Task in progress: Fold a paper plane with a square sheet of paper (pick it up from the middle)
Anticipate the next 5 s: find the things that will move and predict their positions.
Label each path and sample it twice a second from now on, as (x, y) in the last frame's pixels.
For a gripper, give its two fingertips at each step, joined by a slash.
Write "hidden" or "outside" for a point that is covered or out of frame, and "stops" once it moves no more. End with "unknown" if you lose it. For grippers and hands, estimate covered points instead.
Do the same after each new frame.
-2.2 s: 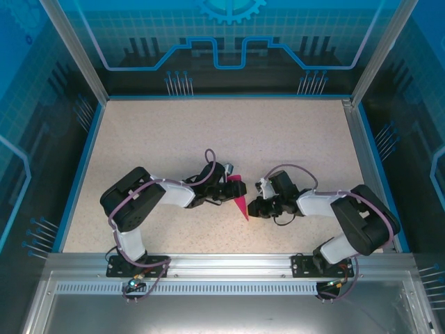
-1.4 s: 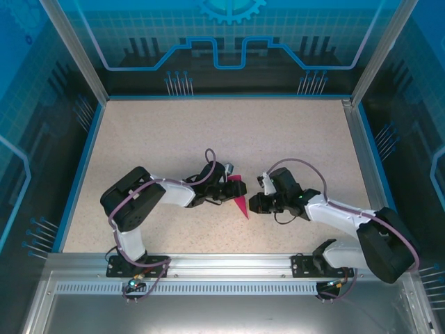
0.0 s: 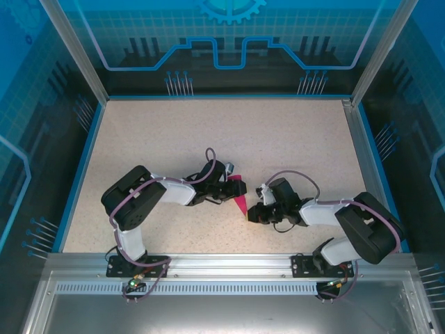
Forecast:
robot's right gripper: (247, 218)/(248, 218) (248, 213)/(249, 213) (241, 207)/(243, 207) (245, 212)/(247, 213) (244, 208)/(245, 208) (240, 211)/(241, 211) (246, 216)/(248, 217) (238, 204)/(240, 205) (239, 204)/(241, 204) (240, 202)/(242, 202) (239, 206)/(241, 206)

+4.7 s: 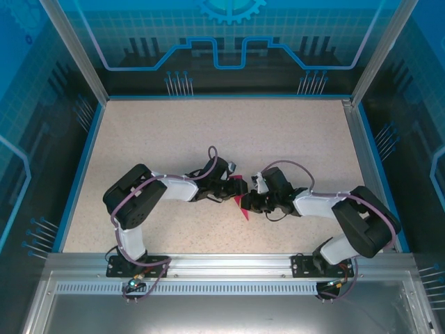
robot's left gripper: (239, 194)/(247, 191) (239, 194)/(248, 191) (239, 193)/(249, 190) (237, 194)/(245, 192) (235, 191)/(243, 189) (231, 184)/(238, 181) (223, 174)/(232, 171) (230, 170)/(238, 169) (235, 190)/(241, 189) stops
robot's right gripper: (240, 205)/(241, 206) (240, 207)/(242, 208) (242, 208)/(243, 208) (242, 208)/(242, 209) (243, 209)/(243, 209) (243, 210)/(243, 210) (243, 210)/(243, 210) (242, 210)/(242, 210) (243, 209)/(244, 209) (242, 210)/(243, 210) (244, 215)/(245, 215)

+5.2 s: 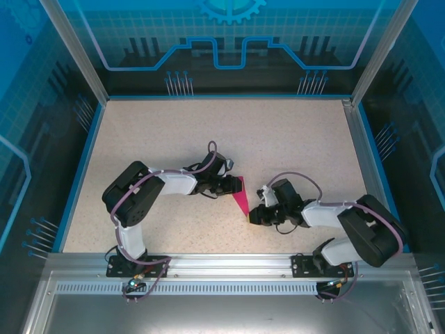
robot's left gripper: (234, 190)/(241, 189) (234, 190)/(241, 189) (230, 187)/(241, 185) (222, 187)/(241, 185) (224, 190)/(241, 188) (222, 195)/(231, 193) (224, 195)/(225, 195) (224, 195)/(225, 195) (224, 195)/(225, 195) (222, 195)/(224, 195) (217, 197)/(223, 196)
robot's right gripper: (248, 220)/(249, 220) (256, 222)/(262, 222) (259, 217)/(267, 218) (263, 198)/(271, 201) (260, 197)/(268, 200) (254, 200)/(263, 202) (244, 198)/(253, 199) (238, 197)/(246, 198) (235, 201)/(240, 201) stops

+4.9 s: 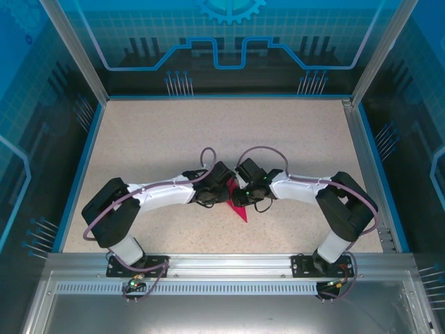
pink folded paper: (236, 197) (233, 181) (234, 175) (233, 175) (233, 175) (233, 174) (233, 174) (236, 172) stops
robot's left gripper: (220, 196)/(223, 195) (204, 192)/(213, 190) (186, 195)/(195, 191) (184, 197)/(193, 192) (183, 197)/(193, 193) (183, 198)/(193, 193) (183, 197)/(193, 192) (181, 194)/(195, 189) (168, 189)/(189, 183) (146, 182)/(171, 174) (130, 174)/(155, 164)
robot's right gripper: (235, 201)/(239, 200) (237, 187)/(239, 187) (237, 179)/(238, 178) (235, 183)/(240, 182) (235, 182)/(241, 182) (234, 180)/(238, 180) (235, 179)/(239, 179) (235, 167)/(248, 167) (277, 165)/(297, 166) (295, 165)/(315, 164) (287, 160)/(305, 156)

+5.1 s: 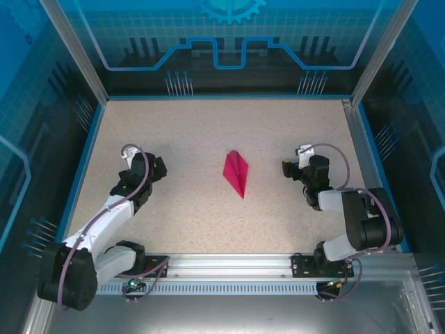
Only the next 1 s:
robot's left gripper: (131, 171)/(155, 162) (140, 163)/(164, 160) (140, 157)/(163, 154)

